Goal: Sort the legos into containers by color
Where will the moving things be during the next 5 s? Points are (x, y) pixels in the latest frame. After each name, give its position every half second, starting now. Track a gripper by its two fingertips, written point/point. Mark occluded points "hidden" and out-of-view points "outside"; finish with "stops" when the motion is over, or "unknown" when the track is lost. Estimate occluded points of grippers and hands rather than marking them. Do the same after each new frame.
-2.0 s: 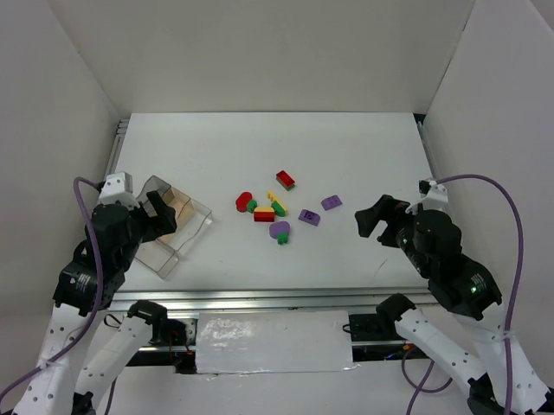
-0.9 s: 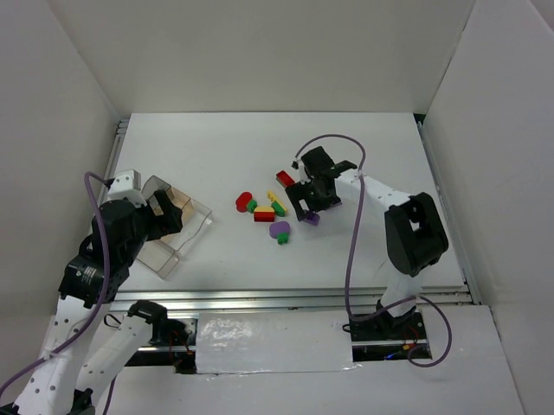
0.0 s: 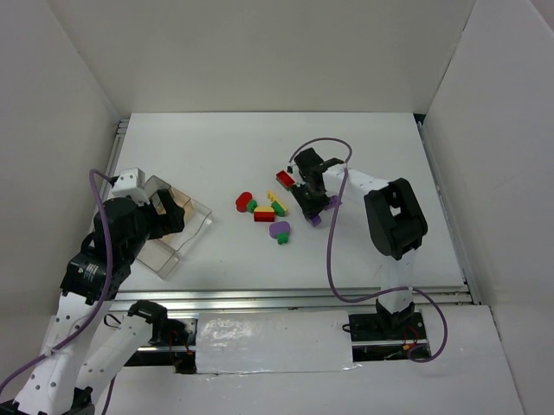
purple rectangular brick: (313, 218) (315, 200) (213, 212) (194, 222) (185, 230) (176, 239) stops
purple studded brick: (332, 202) (332, 202) (332, 202) (332, 202) (332, 202) (332, 202) (332, 202) (331, 204) (299, 203) (200, 201) (197, 218)
robot's left gripper: (150, 214)/(182, 209) (146, 215)/(178, 208) (117, 224)/(150, 209) (121, 223)/(154, 210) (124, 222)/(157, 209) (127, 219)/(160, 208) (133, 218)/(166, 208) (135, 217)/(168, 209) (133, 218)/(166, 208) (107, 228)/(139, 212) (106, 228)/(138, 212)
robot's right gripper: (308, 218)/(316, 214) (308, 199)/(318, 197) (209, 208)/(220, 207) (185, 210)/(196, 209) (176, 209)/(200, 206) (318, 166)/(343, 180) (324, 192)/(344, 208) (333, 200)/(340, 206) (297, 196)/(306, 201) (194, 197)/(205, 200) (179, 204)/(207, 209)

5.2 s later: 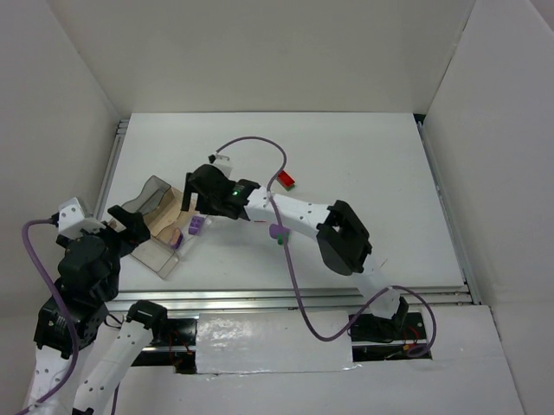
purple rounded brick: (280, 229) (280, 229) hidden (275, 229) hidden hidden hidden hidden (246, 263) (240, 259) (235, 253)
small green square brick: (282, 238) (282, 238) (281, 238) (278, 237) hidden hidden hidden hidden (252, 275) (245, 271) (239, 265)
robot's left gripper: (106, 228)/(139, 212) (127, 219)/(160, 208) (133, 219)/(166, 209) (134, 218)/(167, 209) (135, 218)/(168, 209) (136, 218)/(169, 209) (137, 218)/(170, 209) (141, 217)/(174, 210) (218, 230)/(230, 247) (227, 238)/(233, 257) (230, 247)/(231, 256)
robot's right gripper: (185, 205)/(213, 209) (261, 216)/(290, 211) (274, 230)/(292, 226) (268, 234)/(288, 230) (273, 242)/(292, 237) (268, 247)/(289, 241) (275, 242)/(288, 239) (270, 252)/(279, 248) (253, 274)/(255, 267) (247, 273)/(247, 265) (238, 267)/(238, 260)

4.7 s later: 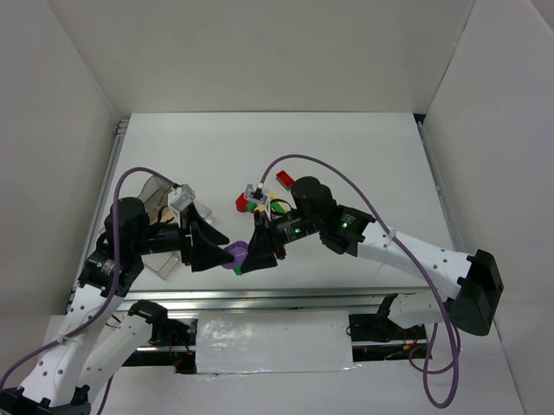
purple rounded brick: (235, 255) (234, 250) (232, 246) (225, 237) (195, 214) hidden (184, 238) (184, 238) hidden hidden hidden
small green square brick: (240, 268) (239, 263) (238, 258) (240, 253) (255, 247) (264, 246) (265, 247) (263, 249) (260, 240) (258, 232) (254, 231)
robot's left gripper: (229, 241)/(233, 257) (229, 244)/(231, 253) (226, 238)/(230, 246) (225, 235)/(229, 243) (197, 207)/(208, 206) (173, 219)/(184, 213) (167, 226)/(191, 211) (183, 209)/(209, 199) (233, 229)/(240, 247) (227, 219)/(240, 242) (240, 213)/(250, 240)
robot's right gripper: (240, 269)/(241, 262) (236, 266)/(237, 257) (236, 260)/(237, 251) (235, 257)/(236, 250) (256, 255)/(258, 249) (262, 250)/(266, 244) (264, 252)/(268, 246) (260, 250)/(265, 245) (256, 248)/(258, 244) (257, 230)/(262, 234) (251, 231)/(256, 236)

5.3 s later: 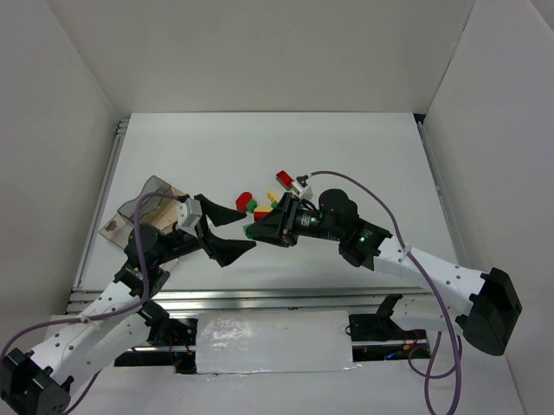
small green square brick: (250, 231) (242, 221) (233, 210) (191, 191) hidden (166, 221) hidden hidden hidden hidden hidden
green rectangular brick: (278, 208) hidden hidden (278, 208) (278, 208) (278, 208) (278, 208) (277, 208) (283, 206) (289, 207) (271, 218)
long yellow plate: (277, 201) (277, 201) (277, 201) (277, 201) (277, 201) (277, 201) (277, 201) (279, 202) (289, 201) (296, 202) (279, 213)
robot's left gripper: (246, 214)/(255, 242) (249, 218)/(255, 234) (245, 212)/(250, 220) (175, 196)/(182, 190) (156, 214)/(171, 200) (159, 210)/(181, 191) (174, 218)/(202, 211) (180, 225)/(208, 221) (184, 225)/(211, 223) (212, 228)/(231, 235) (248, 221)/(263, 233)
robot's right gripper: (248, 229)/(252, 235) (243, 227)/(246, 233) (242, 219)/(250, 233) (270, 210)/(280, 223) (267, 221)/(281, 230) (263, 209)/(284, 217) (262, 200)/(285, 198) (271, 200)/(285, 197) (280, 200)/(283, 200) (294, 190)/(298, 191) (275, 197)/(279, 198)

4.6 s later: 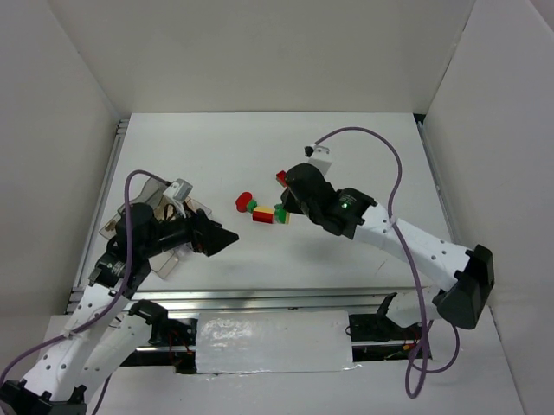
green rectangular brick: (280, 214) (268, 220) (262, 222) (253, 220) (215, 198) (173, 197) (168, 209) hidden (173, 204) stops
long yellow plate: (287, 208) (275, 215) (268, 217) (268, 215) (279, 213) (281, 214) (276, 214) (279, 214) (282, 218) (276, 224) (266, 216)
robot's left gripper: (222, 226)/(238, 235) (249, 217)/(265, 229) (247, 210)/(261, 220) (253, 212)/(259, 217) (225, 199)/(234, 203) (146, 203)/(155, 195) (149, 214)/(161, 203) (161, 206)/(181, 187) (272, 240)/(273, 262) (275, 229)/(274, 258) (277, 234)/(277, 240)
robot's right gripper: (286, 195)/(290, 196) (274, 199)/(278, 200) (263, 201)/(267, 202) (264, 201)/(269, 202) (282, 199)/(286, 200) (280, 204)/(284, 205) (273, 204)/(277, 204) (272, 208)/(275, 208) (277, 205)/(279, 203) (272, 217)/(272, 215) (263, 220)/(264, 214)

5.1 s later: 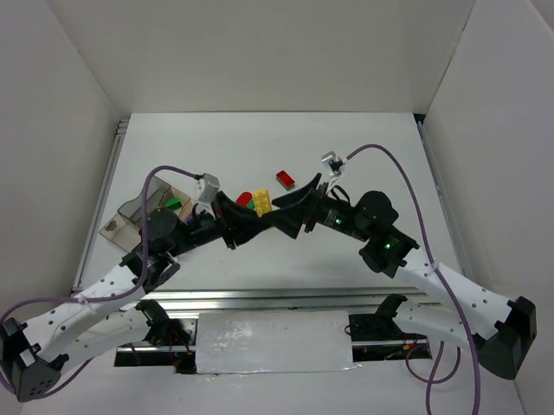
long yellow plate: (263, 208) hidden (151, 205) hidden hidden hidden (145, 206) (145, 206) (145, 206) hidden hidden
robot's left gripper: (268, 215)/(270, 219) (148, 198)/(152, 193) (152, 204)/(154, 199) (149, 201)/(149, 195) (153, 189)/(151, 185) (147, 187)/(145, 182) (149, 201)/(137, 179) (151, 132)/(163, 105) (179, 219)/(206, 209) (173, 221)/(201, 218) (175, 224)/(203, 222)
robot's right gripper: (263, 212)/(273, 199) (309, 181)/(329, 187) (298, 197)/(319, 202) (290, 205)/(311, 207) (290, 210)/(311, 210) (286, 212)/(306, 211) (284, 215)/(304, 214) (284, 212)/(308, 217) (261, 203)/(288, 209) (258, 212)/(283, 216) (252, 210)/(277, 213)

